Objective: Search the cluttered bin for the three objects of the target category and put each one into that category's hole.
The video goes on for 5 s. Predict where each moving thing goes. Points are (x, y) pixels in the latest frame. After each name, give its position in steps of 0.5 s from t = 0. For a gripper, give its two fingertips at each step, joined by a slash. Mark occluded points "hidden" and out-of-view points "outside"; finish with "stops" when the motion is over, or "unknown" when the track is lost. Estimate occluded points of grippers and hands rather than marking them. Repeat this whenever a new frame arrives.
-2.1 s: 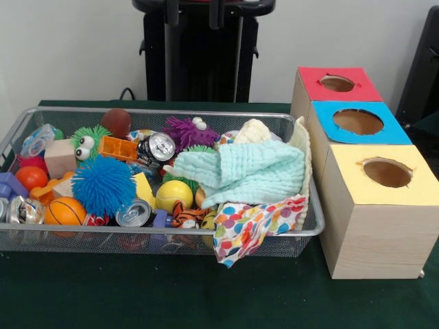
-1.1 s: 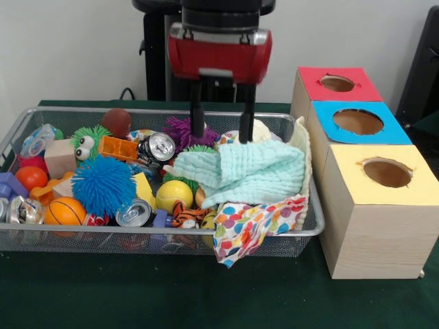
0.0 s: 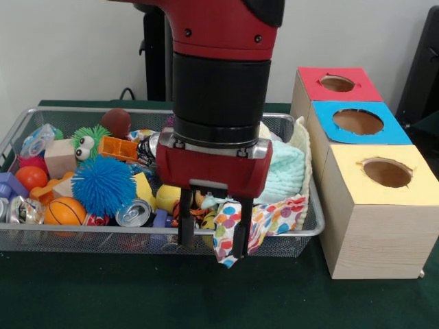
gripper: (227, 253)/(187, 247) (227, 259)/(188, 252) (219, 255)/(179, 247) (204, 243)/(165, 235) (190, 234)/(154, 226) (182, 228)/(150, 221) (178, 228)/(147, 221) (172, 229)/(141, 222) (173, 229)/(142, 222) (187, 220)/(157, 214) (195, 207)/(166, 202)

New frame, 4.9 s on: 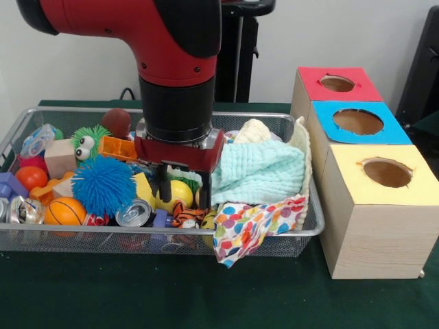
gripper: (194, 209)/(165, 204) (191, 204)/(162, 199) (184, 218)/(155, 213) (195, 237)/(165, 234) (196, 237)/(167, 234) (201, 230)/(172, 227) (200, 223)/(171, 219) (189, 222)/(161, 219) (187, 223)/(160, 220) (188, 217)/(162, 215) (185, 213)/(161, 211)

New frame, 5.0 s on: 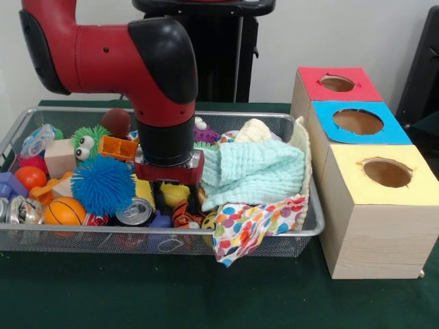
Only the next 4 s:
orange striped tiger plush: (187, 222) (188, 223) (191, 222) (197, 221) (206, 218) (210, 212) (213, 197) (200, 155) (199, 123)
yellow tennis ball: (174, 191) (176, 194) (182, 195) (184, 197) (184, 198) (184, 199) (180, 199) (174, 198) (174, 198)
polka dot cloth: (252, 227) (252, 227) (253, 227) (257, 227) (263, 228) (269, 229) (278, 232) (274, 232) (274, 232)
mint green cloth: (246, 173) (246, 173) (248, 173) (252, 172) (257, 172) (259, 170) (257, 169) (249, 173) (249, 173)
yellow smiley ball: (217, 228) (219, 228) (224, 228) (229, 227) (237, 226) (240, 226) (241, 223) (202, 221) (204, 220)
gripper: (185, 213)/(161, 211) (188, 222)/(164, 221) (206, 222)/(181, 223) (215, 222)/(190, 224) (223, 220)/(203, 221) (216, 214)/(215, 214) (216, 194)/(216, 194) (203, 151)/(202, 151) (205, 122)/(204, 122)

